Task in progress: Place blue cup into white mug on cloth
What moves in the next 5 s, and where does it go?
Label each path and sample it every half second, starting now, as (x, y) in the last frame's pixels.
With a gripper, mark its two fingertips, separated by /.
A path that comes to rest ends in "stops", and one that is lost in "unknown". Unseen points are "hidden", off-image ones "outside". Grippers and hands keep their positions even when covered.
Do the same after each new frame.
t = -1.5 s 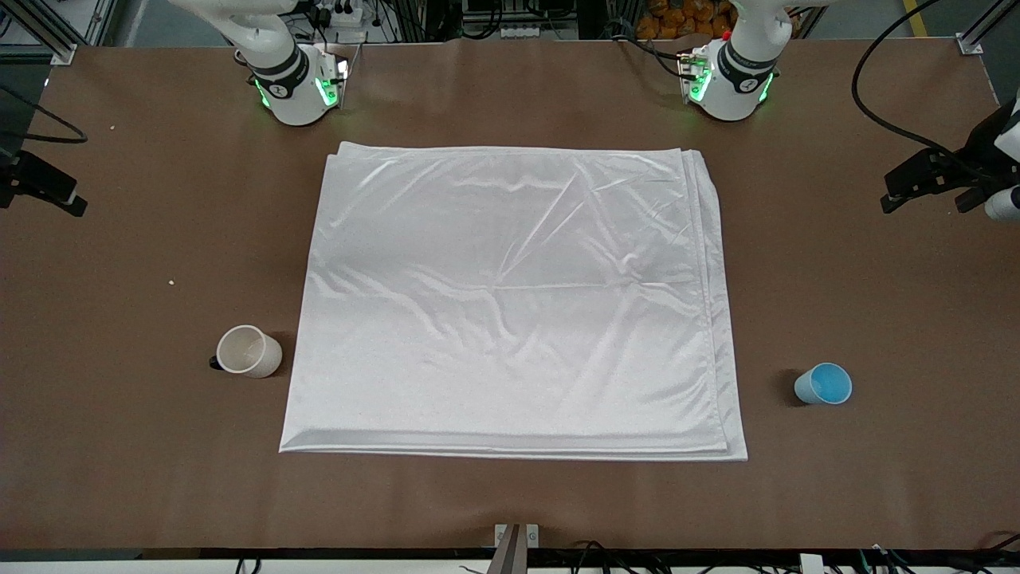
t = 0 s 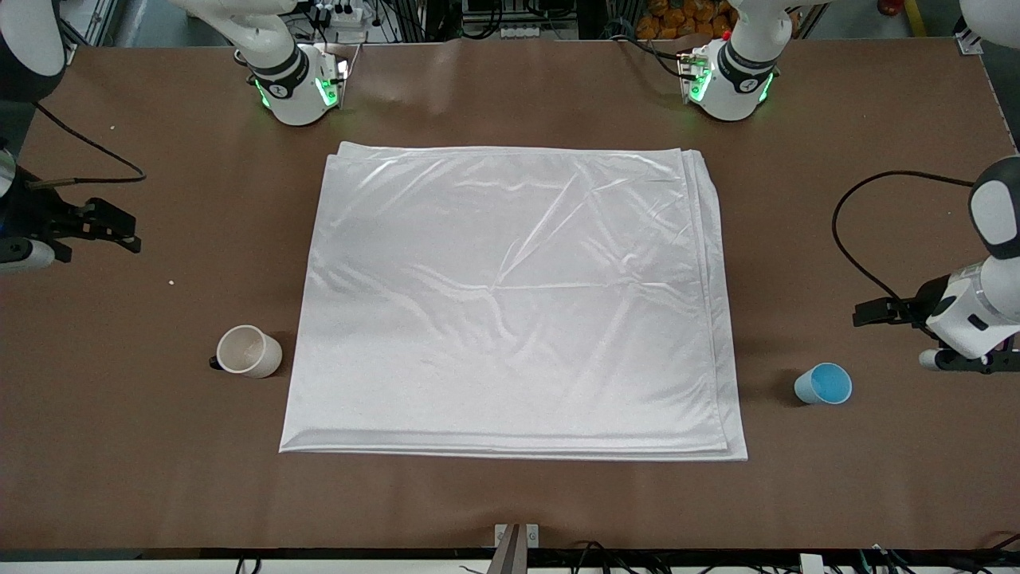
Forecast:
blue cup: (824, 384) (824, 384) (824, 384) (824, 384) (829, 381) (838, 389) (845, 388) (813, 384) (743, 371) (669, 354) (639, 343)
robot's left gripper: (857, 322)/(911, 323) (860, 356)/(909, 359) (847, 374)/(894, 376) (838, 383)/(883, 385) (847, 386)/(865, 387) (860, 392)/(863, 392) (877, 391)/(879, 391) (834, 386)/(836, 386) (759, 369)/(761, 368) (686, 349)/(688, 348) (647, 334)/(649, 333)
robot's right gripper: (73, 256)/(136, 247) (100, 293)/(155, 264) (135, 320)/(175, 279) (163, 345)/(188, 300) (174, 354)/(189, 309) (183, 361)/(191, 316) (192, 367)/(197, 324) (206, 375)/(211, 333) stops

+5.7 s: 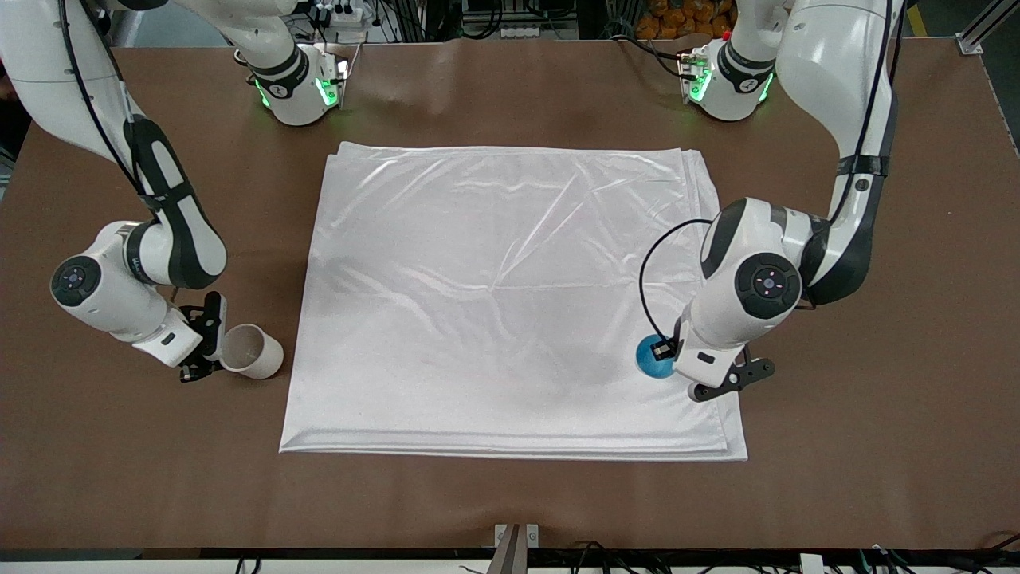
blue cup: (657, 356) (688, 362) (695, 354) (679, 344) (629, 330) (622, 329) (602, 319) (561, 295) (522, 281) (504, 279) (499, 285)
white mug: (250, 351) (277, 359) (354, 346) (440, 312) (474, 297) (492, 296) stops
robot's left gripper: (673, 351)/(675, 350) (706, 362)/(709, 361) (714, 355)/(717, 355) (698, 344)/(700, 343) (640, 324)/(643, 323) (643, 327)/(645, 326) (625, 318)/(627, 318) (582, 290)/(584, 290) (540, 267)/(542, 267) (520, 271)/(522, 270) (511, 276)/(514, 276)
robot's right gripper: (216, 367)/(217, 359) (240, 377)/(241, 368) (320, 361)/(321, 352) (403, 323)/(403, 314) (439, 299)/(441, 290) (458, 299)/(459, 291) (461, 308)/(466, 280) (432, 313)/(446, 272) (345, 292)/(378, 249) (243, 264)/(298, 230) (147, 240)/(216, 215)

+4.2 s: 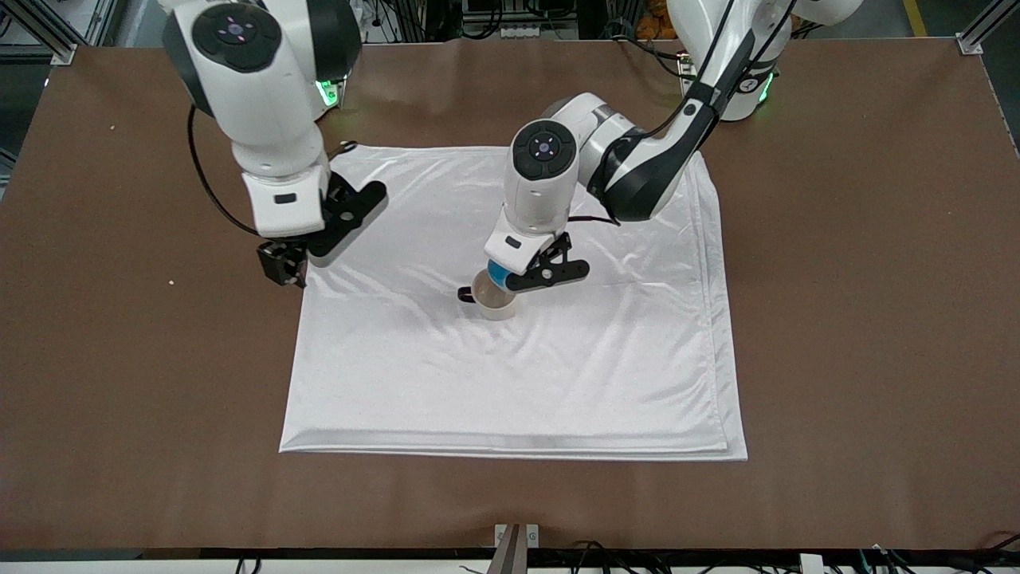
robot's left gripper: (527, 266)/(529, 266) (516, 274)/(518, 274) (511, 278)/(513, 278) (505, 279)/(511, 278) (488, 285)/(526, 279) (597, 347)/(646, 335) (707, 381)/(759, 372) (783, 371)/(839, 364) (881, 276)/(945, 269) (915, 192)/(990, 188) (885, 189)/(957, 188)
robot's right gripper: (300, 283)/(341, 241) (213, 255)/(275, 225) (126, 227)/(195, 204) (58, 215)/(129, 200) (42, 208)/(113, 206) (26, 207)/(91, 212) (27, 202)/(90, 208) (31, 202)/(94, 208) (36, 198)/(98, 204) stops

